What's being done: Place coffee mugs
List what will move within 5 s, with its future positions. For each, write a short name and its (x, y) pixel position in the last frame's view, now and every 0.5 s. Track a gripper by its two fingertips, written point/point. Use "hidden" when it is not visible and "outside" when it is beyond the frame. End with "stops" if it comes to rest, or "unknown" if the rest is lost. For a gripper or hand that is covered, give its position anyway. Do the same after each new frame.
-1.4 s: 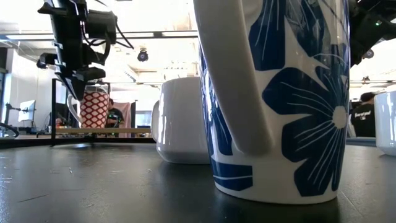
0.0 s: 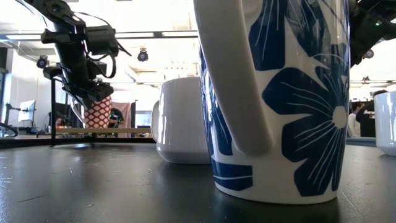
left gripper: (89, 109)/(88, 106) (94, 107)/(92, 105) (99, 106)/(96, 104) (106, 100)/(103, 99) (114, 91)/(110, 91) (112, 93)/(108, 92) (110, 94)/(106, 94) (108, 96)/(104, 95) (107, 99)/(103, 98) (107, 102)/(104, 101) (108, 104)/(106, 102)

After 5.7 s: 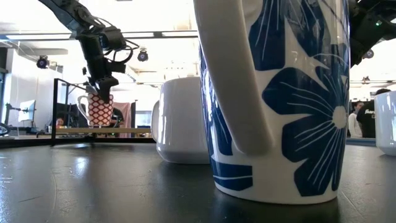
left gripper: (107, 103)/(106, 102) (110, 107)/(108, 105) (108, 107)/(107, 105) (108, 106)/(107, 104) (110, 101)/(108, 100) (119, 89)/(116, 89) (124, 75)/(121, 76) (80, 63)/(84, 56) outside outside outside

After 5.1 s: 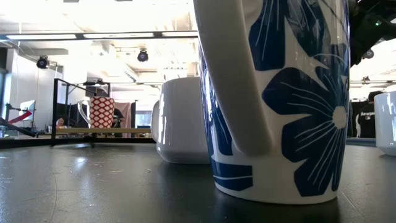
dark green mug: hidden hidden hidden hidden (17, 85) (51, 97) (78, 101) (93, 100) (95, 98) (95, 101) (94, 105)
left gripper: outside outside outside outside (2, 67)/(6, 62) (45, 83)/(49, 79) (75, 90)/(78, 87) (90, 90)/(92, 88) (94, 88)/(96, 87) (94, 93)/(96, 91) (92, 96)/(94, 94)

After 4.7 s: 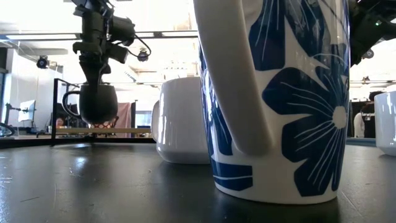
dark green mug: (95, 105) (93, 105) (87, 106) stops
left gripper: (93, 95)/(95, 94) (91, 97)/(93, 95) (85, 97)/(87, 95) (85, 97)/(87, 95) (85, 97)/(88, 95) (86, 96)/(90, 94) (88, 94)/(92, 93) (95, 89)/(98, 87) (104, 85)/(104, 84) (110, 90)/(107, 89) (112, 99)/(108, 98)

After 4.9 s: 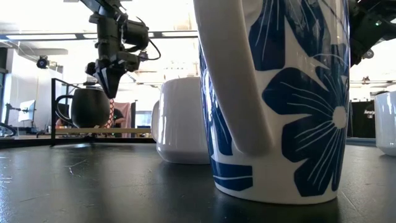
left gripper: (113, 98)/(110, 98) (108, 102)/(104, 100) (101, 103)/(97, 101) (93, 104)/(90, 102) (97, 102)/(94, 101) (110, 102)/(107, 101) (109, 106)/(106, 104) (109, 102)/(107, 100) (120, 96)/(117, 94) (130, 90)/(127, 89) (141, 79)/(137, 80)

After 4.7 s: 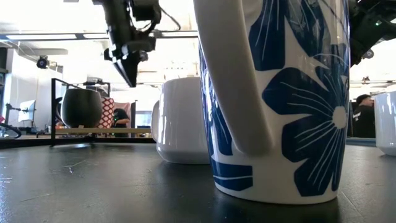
white mug: (189, 121) (189, 121) (189, 121) (189, 121) (189, 121) (189, 121) (189, 121) (189, 121) (189, 121) (187, 121) (180, 122)
left gripper: (134, 87)/(131, 87) (145, 74)/(141, 76) (155, 61)/(151, 64) (163, 53)/(158, 58) (164, 53)/(159, 59) (153, 65)/(152, 63) (152, 68)/(151, 62) (168, 60)/(162, 57) (160, 79)/(172, 80) (162, 89)/(173, 88) (162, 99)/(172, 96)

